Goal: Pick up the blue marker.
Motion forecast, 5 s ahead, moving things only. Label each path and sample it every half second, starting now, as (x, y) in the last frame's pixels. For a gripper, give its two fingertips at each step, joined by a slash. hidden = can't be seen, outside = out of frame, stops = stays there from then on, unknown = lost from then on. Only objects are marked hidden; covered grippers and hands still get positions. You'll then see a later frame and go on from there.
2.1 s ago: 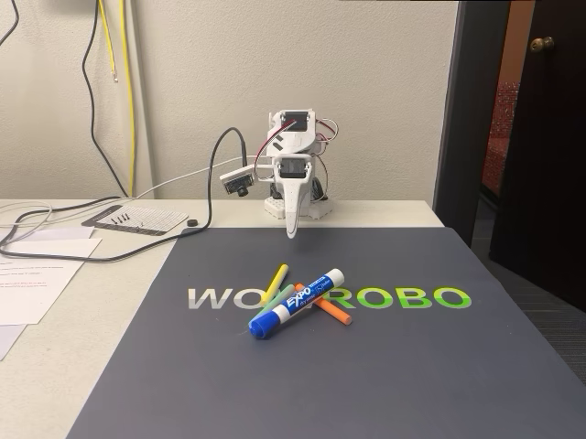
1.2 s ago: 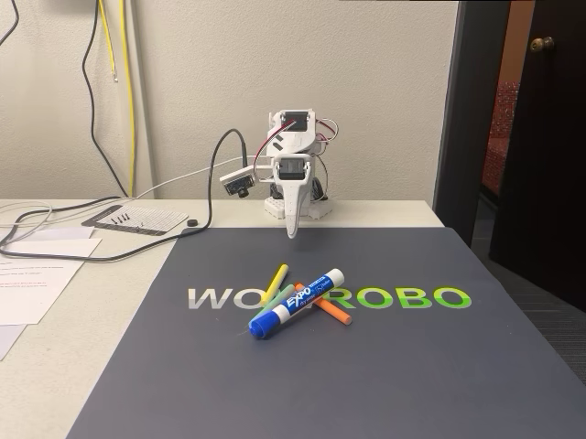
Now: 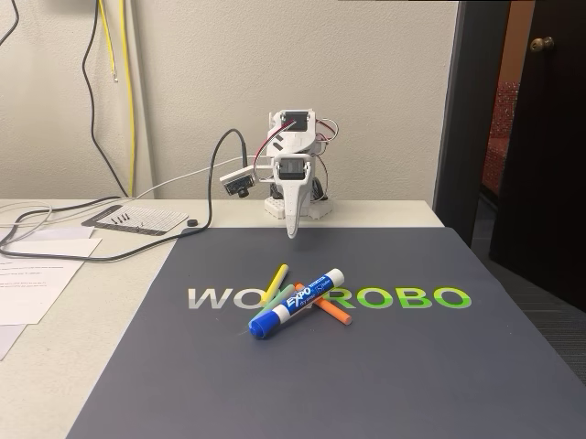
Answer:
gripper: (291, 236)/(291, 236) (291, 236)/(291, 236) (290, 233)/(290, 233) (295, 212)/(295, 212) (299, 182)/(299, 182) (280, 194)/(281, 193) (262, 204)/(263, 204) (266, 212)/(266, 212) (254, 222)/(254, 222) (250, 247)/(250, 247) (270, 254)/(270, 254)

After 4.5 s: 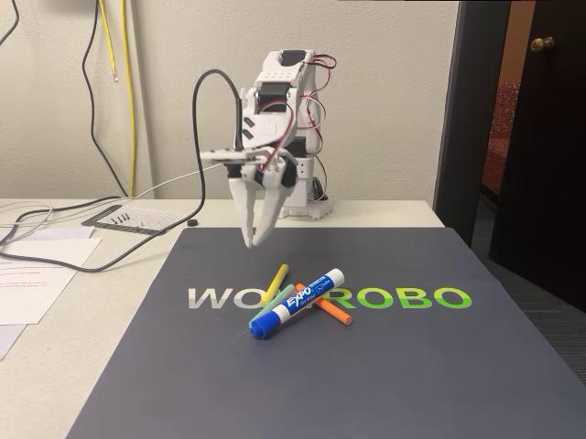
blue Expo marker: (296, 303) (296, 303) (296, 303) (296, 303) (296, 303) (296, 303) (296, 303) (296, 306) (295, 307) (293, 301) (295, 264)
gripper: (250, 247)/(250, 247) (270, 254)/(270, 254) (287, 264)/(292, 264) (295, 279)/(318, 278) (297, 280)/(326, 280) (297, 296)/(326, 296) (297, 300)/(311, 300) (296, 298)/(297, 298) (291, 309)/(312, 309) (291, 308)/(300, 308) (301, 265)/(310, 265)

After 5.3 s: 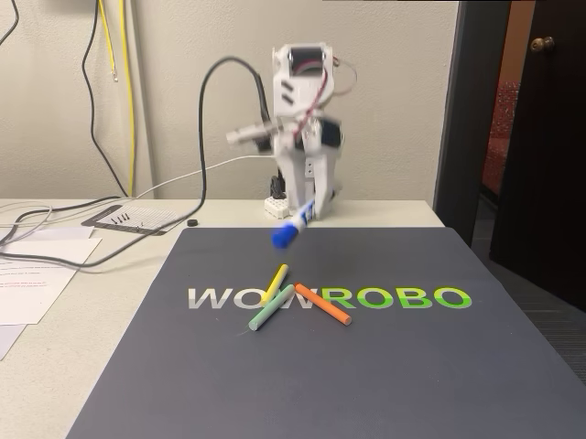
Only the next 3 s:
blue Expo marker: (299, 220) (308, 199) (317, 177) (315, 188) (312, 196) (312, 193) (313, 191)
gripper: (307, 221)/(314, 220) (318, 172)/(319, 168) (321, 187)/(320, 182) (318, 198)/(317, 194) (315, 209)/(314, 206) (315, 202)/(314, 198) (317, 198)/(316, 193)

